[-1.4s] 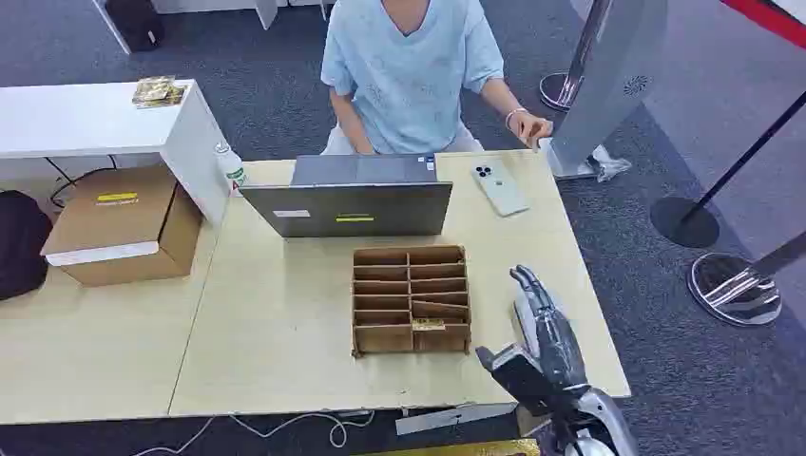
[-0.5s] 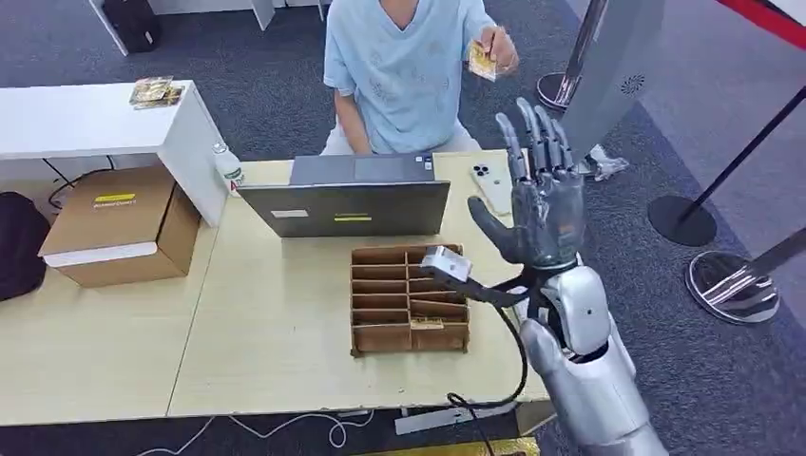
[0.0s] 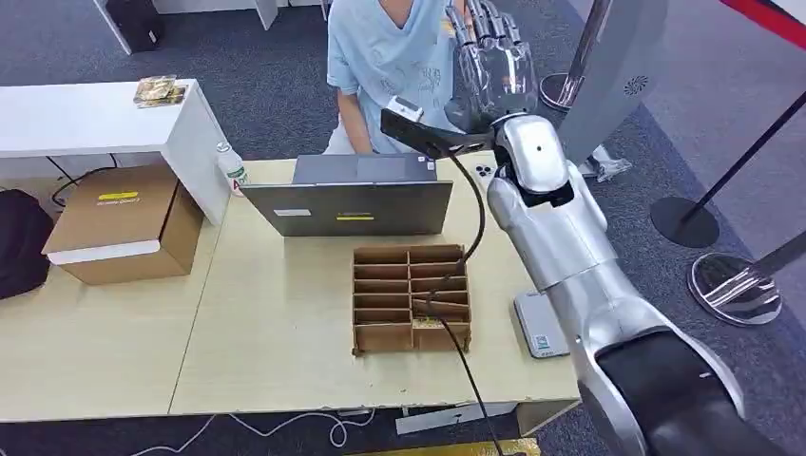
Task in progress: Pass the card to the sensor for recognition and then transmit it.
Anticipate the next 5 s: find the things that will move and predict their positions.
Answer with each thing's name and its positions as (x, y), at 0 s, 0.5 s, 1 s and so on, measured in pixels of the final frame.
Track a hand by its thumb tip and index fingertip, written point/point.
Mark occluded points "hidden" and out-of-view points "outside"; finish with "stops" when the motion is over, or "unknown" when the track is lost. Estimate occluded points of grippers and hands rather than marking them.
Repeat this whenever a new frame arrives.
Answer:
gold card: (455, 30) (461, 41) (468, 52) (474, 51) (472, 44) (474, 76) (512, 117) (581, 227) (648, 285) (632, 289) (619, 291)
robot hand: (451, 103)/(450, 9) (460, 86)/(460, 24) (470, 69)/(471, 38) (472, 61)/(476, 41) (468, 51)/(478, 32) (479, 79)/(498, 59) (521, 120)/(541, 103) (590, 230)/(608, 215) (659, 285)/(675, 269) (642, 288)/(657, 273) (627, 290)/(642, 275)
human hand: (455, 33)/(467, 30) (459, 43)/(471, 40) (463, 54)/(476, 49) (464, 55)/(477, 48) (420, 65)/(421, 67) outside outside outside outside outside outside

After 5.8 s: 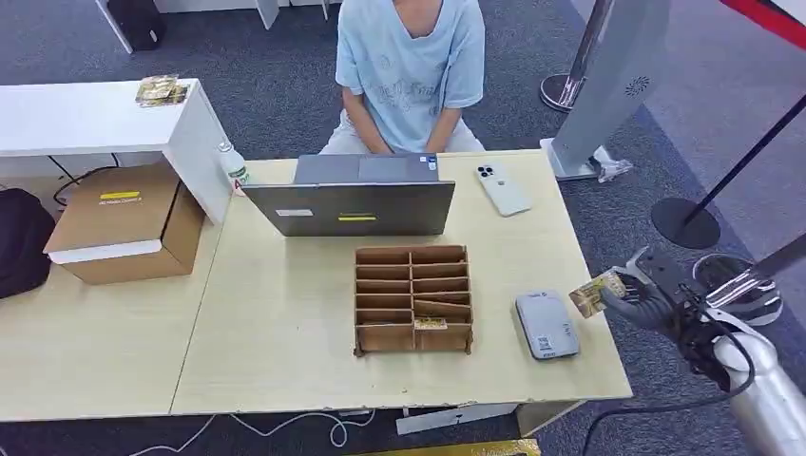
gold card: (598, 293) (583, 298) (569, 302) (565, 304) (560, 307) (556, 308) (554, 308) (573, 278) (570, 224) (562, 155) (540, 77)
robot hand: (603, 293)/(618, 278) (586, 297)/(602, 283) (572, 300)/(587, 286) (568, 303)/(583, 289) (563, 305)/(578, 292) (560, 305)/(575, 293) (559, 304)/(574, 291) (579, 276)/(594, 263) (576, 224)/(594, 208) (568, 159)/(586, 141) (543, 83)/(554, 64)

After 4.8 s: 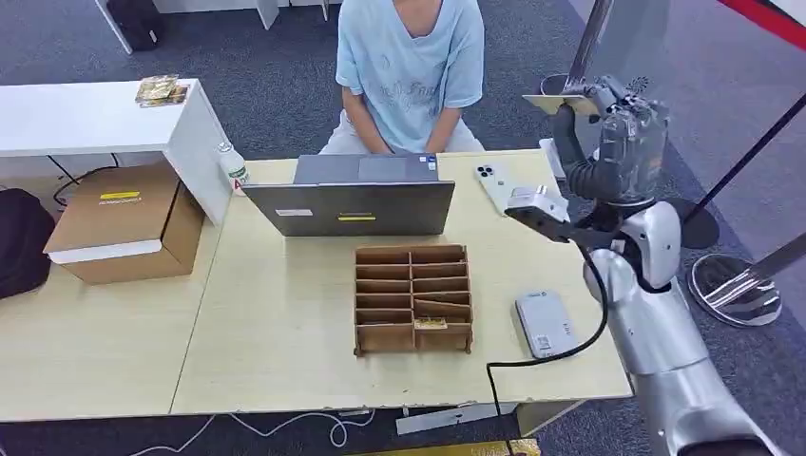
gold card: (562, 105) (506, 37) (452, 33) (476, 52) (475, 69) (457, 78) (439, 87) (430, 89) (425, 85) (421, 81) (416, 104)
robot hand: (565, 110)/(578, 91) (510, 43)/(519, 24) (455, 41)/(453, 22) (480, 56)/(477, 38) (479, 72)/(473, 53) (464, 79)/(453, 53) (449, 85)/(434, 54) (456, 83)/(437, 43) (476, 75)/(456, 24) (497, 67)/(475, 5) (519, 241)/(533, 154)
human hand: outside outside outside outside outside outside (433, 97)/(424, 106) (432, 92)/(423, 102) (430, 83)/(421, 96) (429, 75)/(419, 91) (421, 102)/(406, 112)

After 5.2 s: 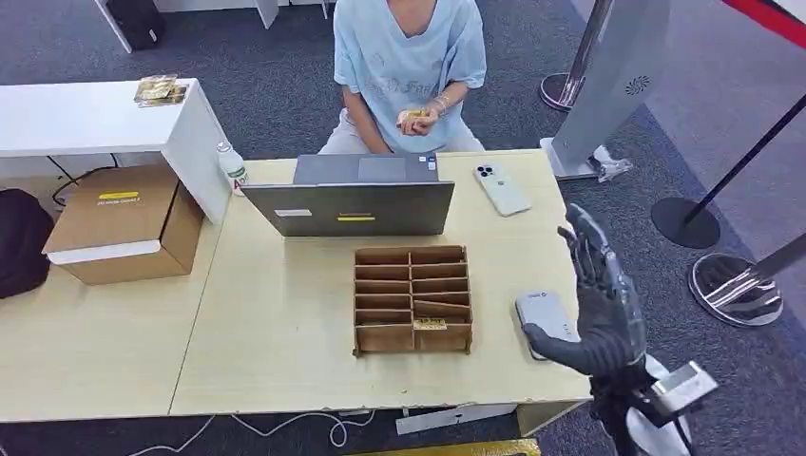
robot hand: (528, 329)/(560, 231) (492, 345)/(516, 259) (457, 362)/(472, 287) (435, 373)/(442, 309) (432, 376)/(432, 321) (433, 367)/(432, 332) (435, 354)/(436, 337) (430, 350)/(429, 322) (426, 343)/(425, 321) (423, 337)/(422, 320) (424, 337)/(422, 318)

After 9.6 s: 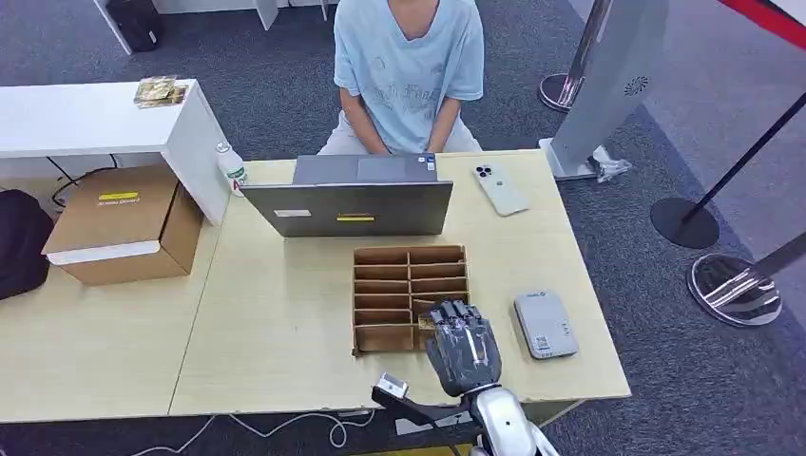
gold card: (433, 326) (433, 326) (438, 327) (442, 329) (441, 327) (440, 326) (438, 326) (438, 325) (443, 322) (448, 318) (447, 316)
robot hand: (431, 338)/(431, 315) (433, 336)/(431, 319) (438, 335)/(436, 320) (443, 335)/(441, 321) (443, 334)/(443, 320) (442, 333)/(445, 319) (441, 333)/(442, 319) (442, 333)/(443, 318) (447, 332)/(449, 317) (455, 331)/(456, 317) (457, 331)/(457, 317)

